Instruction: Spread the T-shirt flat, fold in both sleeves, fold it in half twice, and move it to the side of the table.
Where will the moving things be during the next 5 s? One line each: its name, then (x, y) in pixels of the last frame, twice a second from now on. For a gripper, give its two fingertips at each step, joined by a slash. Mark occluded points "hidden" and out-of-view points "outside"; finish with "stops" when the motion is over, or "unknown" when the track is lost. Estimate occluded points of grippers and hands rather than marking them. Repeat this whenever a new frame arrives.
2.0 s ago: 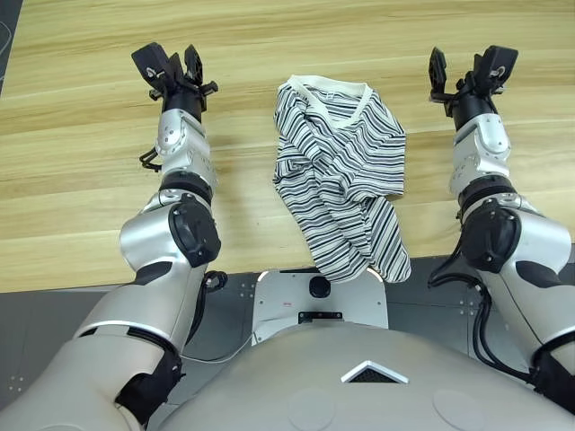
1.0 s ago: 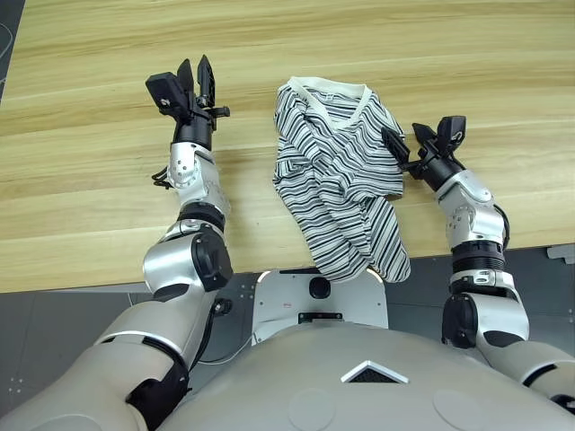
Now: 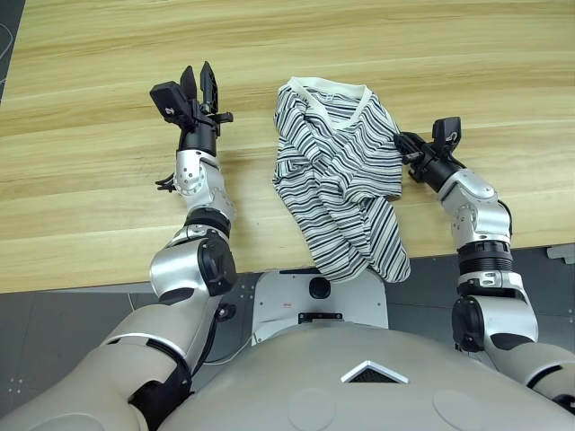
black and white striped T-shirt: (342, 172) (350, 166) (374, 148) (371, 154) (371, 156) (371, 157) (367, 153) (356, 147) (341, 113) (339, 134) (336, 130)
left gripper: (190, 66)/(207, 61) (193, 62)/(210, 58) (217, 56)/(235, 53) (289, 54)/(310, 55) (298, 80)/(316, 80) (307, 107)/(322, 106) (286, 82)/(295, 81) (260, 67)/(266, 67) (239, 8)/(245, 11) (253, 38)/(259, 40) (241, 35)/(247, 38)
right gripper: (394, 136)/(402, 133) (418, 107)/(424, 104) (465, 38)/(471, 35) (443, 53)/(449, 49) (436, 58)/(442, 54) (430, 64)/(436, 59) (435, 64)/(440, 60) (443, 54)/(448, 49) (447, 7)/(453, 3) (393, 72)/(398, 66) (412, 38)/(419, 33)

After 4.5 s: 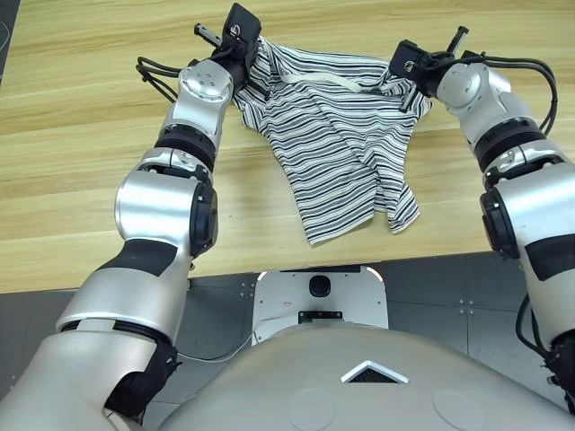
black and white striped T-shirt: (339, 134) (336, 130) (335, 131) (335, 132) (335, 135) (338, 140) (341, 144) (336, 154) (324, 167) (319, 175) (316, 177)
left gripper: (253, 38)/(259, 40) (241, 35)/(247, 38) (266, 89)/(269, 97) (291, 143)/(291, 157) (303, 178)/(301, 196) (296, 186)/(294, 202) (289, 194)/(287, 209) (280, 205)/(277, 220) (269, 218)/(265, 233) (269, 237)/(264, 251) (292, 232)/(286, 247)
right gripper: (393, 72)/(398, 66) (412, 38)/(419, 33) (407, 93)/(411, 83) (401, 148)/(404, 132) (407, 186)/(408, 167) (431, 199)/(429, 182) (454, 212)/(450, 196) (434, 196)/(432, 180) (385, 161)/(389, 143) (354, 146)/(358, 127) (348, 112)/(356, 96)

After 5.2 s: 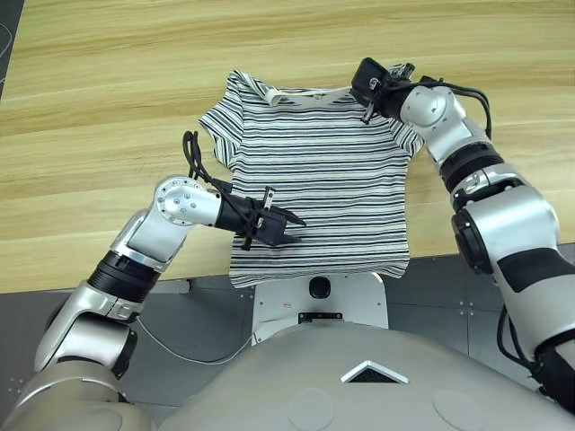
left gripper: (306, 224)/(301, 240) (338, 187)/(335, 207) (123, 52)/(155, 57) (160, 84)/(185, 84) (197, 115)/(216, 111) (205, 105)/(218, 102) (212, 95)/(221, 92) (237, 93)/(247, 93) (267, 95)/(281, 97) (278, 97)/(293, 101) (276, 100)/(292, 104)
right gripper: (353, 93)/(364, 79) (394, 0)/(414, 0) (453, 32)/(488, 23) (446, 38)/(480, 31) (439, 44)/(472, 38) (436, 49)/(468, 43) (432, 55)/(464, 49) (428, 58)/(459, 52) (424, 61)/(455, 55) (422, 71)/(449, 67) (420, 86)/(442, 85)

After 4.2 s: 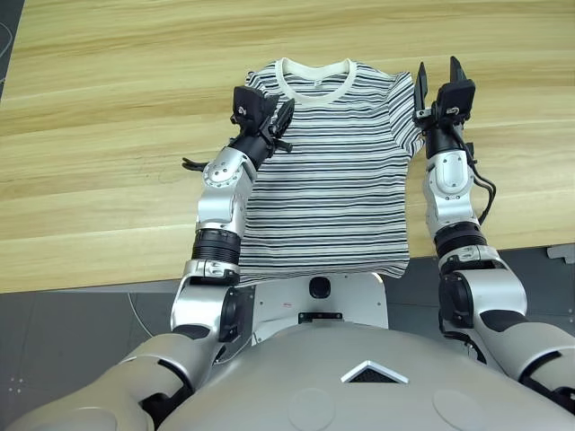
left gripper: (279, 95)/(294, 99) (277, 98)/(292, 102) (275, 101)/(291, 105) (274, 103)/(291, 108) (276, 103)/(292, 108) (277, 101)/(292, 106) (275, 99)/(291, 103) (278, 99)/(294, 102) (250, 38)/(271, 49) (252, 99)/(265, 114) (263, 167)/(268, 184)
right gripper: (422, 62)/(453, 56) (421, 77)/(446, 74) (420, 92)/(439, 92) (421, 102)/(435, 105) (431, 93)/(440, 94) (417, 94)/(423, 94) (368, 111)/(375, 111) (343, 92)/(354, 90) (337, 100)/(356, 74) (351, 146)/(365, 117) (371, 175)/(379, 148)

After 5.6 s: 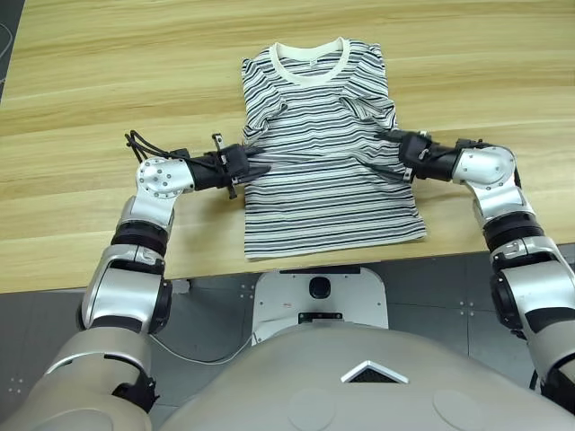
black and white striped T-shirt: (324, 151) (326, 155) (326, 157) (327, 158) (329, 159) (329, 160) (327, 160) (325, 170) (327, 208) (326, 169) (322, 149)
left gripper: (265, 150)/(271, 168) (258, 120)/(263, 143) (265, 236)/(260, 258) (268, 257)/(261, 278) (270, 255)/(263, 275) (271, 253)/(265, 270) (270, 250)/(267, 260) (269, 266)/(266, 271) (264, 304)/(262, 310) (248, 150)/(251, 156) (242, 90)/(249, 92)
right gripper: (365, 165)/(374, 136) (377, 155)/(387, 119) (418, 231)/(415, 197) (423, 247)/(419, 222) (420, 249)/(417, 235) (416, 251)/(414, 244) (411, 251)/(411, 244) (411, 261)/(408, 254) (418, 300)/(416, 293) (401, 137)/(407, 129) (389, 100)/(396, 95)

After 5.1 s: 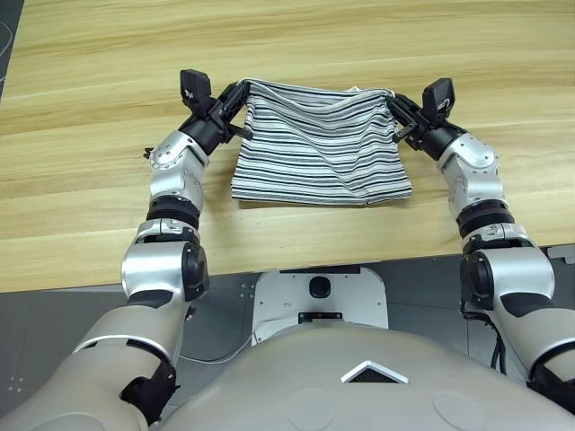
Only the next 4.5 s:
black and white striped T-shirt: (321, 145) (316, 146) (310, 151) (304, 155) (325, 147) (369, 134) (387, 140) stops
left gripper: (242, 83)/(249, 84) (224, 101)/(234, 102) (175, 78)/(190, 76) (127, 55)/(146, 49) (99, 38)/(121, 29) (129, 33)/(152, 29) (202, 43)/(222, 54) (271, 91)/(271, 115) (316, 127)/(303, 158) (328, 136)/(310, 163)
right gripper: (386, 99)/(394, 94) (404, 83)/(419, 82) (345, 120)/(358, 108) (286, 158)/(298, 135) (287, 177)/(289, 148) (359, 175)/(345, 149) (396, 182)/(381, 158) (417, 178)/(415, 141) (436, 200)/(433, 154) (418, 206)/(405, 164)

